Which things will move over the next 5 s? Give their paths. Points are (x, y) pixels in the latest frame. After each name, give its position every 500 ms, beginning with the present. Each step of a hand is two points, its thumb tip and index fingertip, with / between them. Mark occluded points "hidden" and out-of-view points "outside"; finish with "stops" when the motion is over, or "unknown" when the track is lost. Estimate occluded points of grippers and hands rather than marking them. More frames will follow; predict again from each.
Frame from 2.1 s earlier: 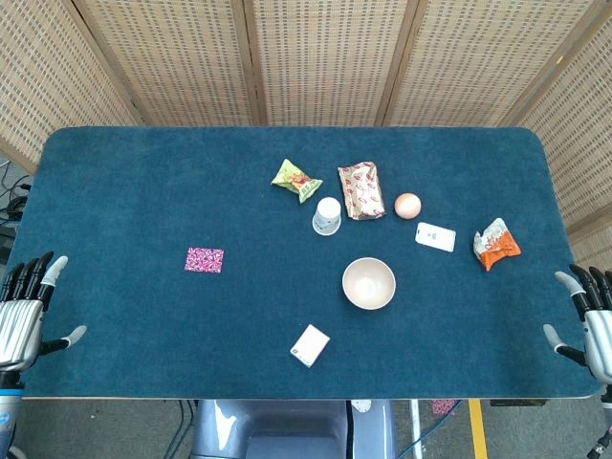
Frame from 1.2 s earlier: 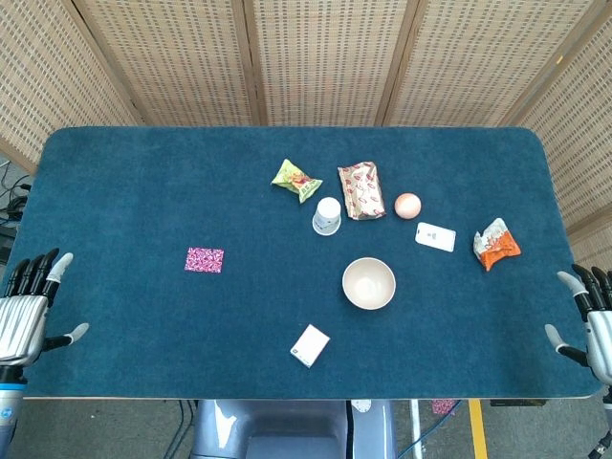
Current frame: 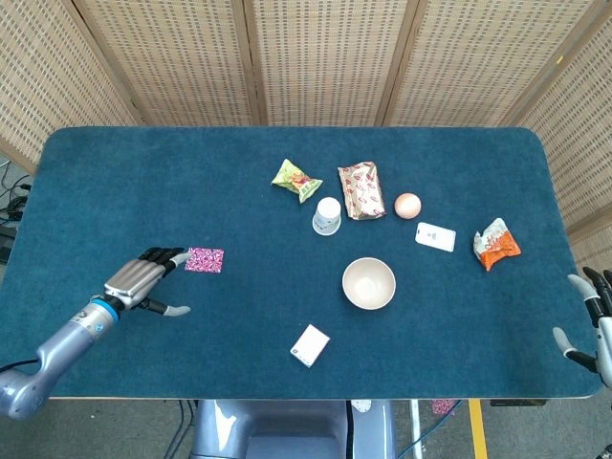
pink patterned playing card: (205, 260) (205, 260) (205, 260) (205, 266) (198, 278) (197, 289) stops
pink patterned playing card: (205, 260) (205, 260) (205, 260) (206, 262) (203, 264) (203, 264) (203, 264) (203, 264) (201, 264) (188, 267) (171, 270)
left robot hand: (188, 309)/(191, 253) (211, 306)/(214, 256) (219, 306)/(221, 259) (219, 315)/(223, 267) (210, 330)/(215, 280) (205, 342)/(213, 291) (206, 338)/(214, 286) (214, 317)/(218, 268) (217, 318)/(221, 269) (205, 319)/(209, 271) (183, 324)/(185, 275)
right robot hand: (556, 330)/(570, 276) (558, 331)/(573, 277) (562, 331)/(578, 277) (562, 331)/(578, 277) (562, 330)/(577, 276) (563, 330)/(578, 277) (564, 331)/(580, 278) (566, 333)/(581, 279) (567, 333)/(584, 279) (562, 332)/(577, 278) (553, 331)/(565, 277)

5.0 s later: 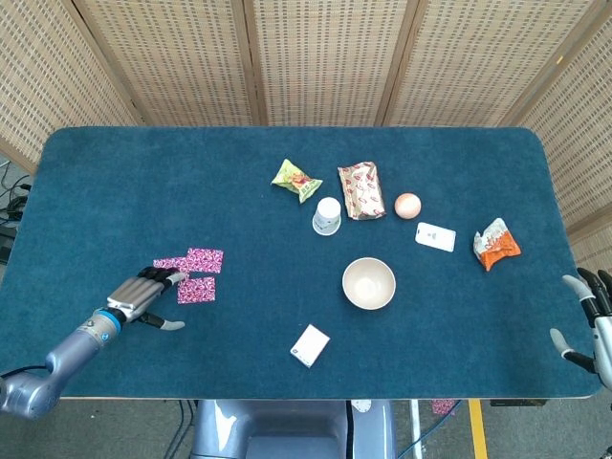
left robot hand: (183, 324)/(185, 275) (181, 323)/(182, 274) (184, 322)/(185, 273) (178, 318)/(179, 268) (167, 300)/(172, 250) (172, 278)/(180, 238) (190, 272)/(196, 237) (198, 274)/(204, 240) (202, 274)/(207, 243) stops
right robot hand: (553, 331)/(565, 277) (553, 331)/(567, 277) (555, 332)/(569, 279) (556, 333)/(570, 279) (556, 332)/(570, 278) (558, 332)/(572, 279) (559, 333)/(574, 279) (562, 334)/(577, 280) (566, 336)/(582, 282) stops

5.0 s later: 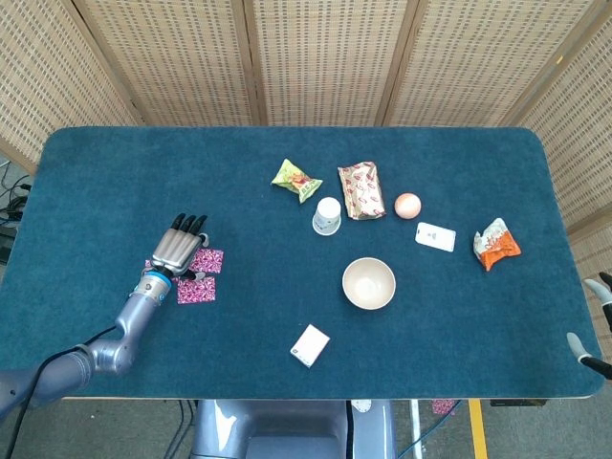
pink patterned playing card: (205, 260) (205, 260) (205, 260) (204, 260) (201, 261) (192, 267) (190, 280) (195, 289) stops
left robot hand: (204, 274)/(206, 244) (204, 274)/(207, 245) (204, 274)/(207, 246) (204, 274)/(206, 247) (201, 274)/(202, 247) (192, 279)/(193, 253) (189, 294)/(190, 267) (194, 302)/(195, 275) (187, 301)/(193, 263) (176, 291)/(184, 249) (168, 284)/(171, 253)

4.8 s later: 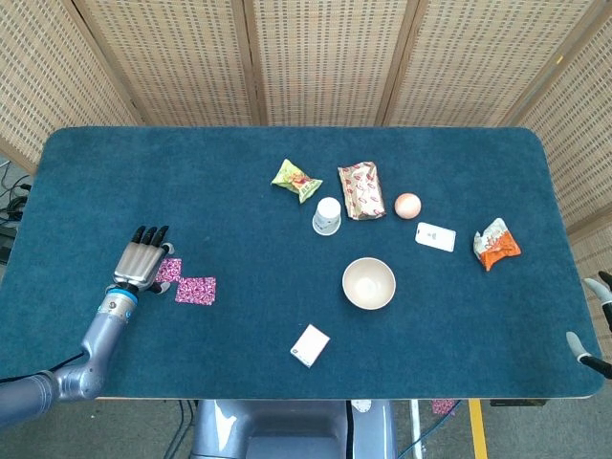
pink patterned playing card: (163, 271) (163, 271) (163, 271) (163, 271) (163, 271) (163, 271) (163, 271) (166, 267) (186, 283) (194, 285) (194, 285)
left robot hand: (168, 284)/(172, 251) (168, 284)/(170, 254) (168, 284)/(171, 255) (168, 284)/(171, 256) (168, 284)/(171, 256) (168, 284)/(171, 257) (169, 284)/(171, 258) (171, 280)/(173, 254) (187, 295)/(191, 270) (194, 302)/(205, 261) (175, 299)/(184, 246)

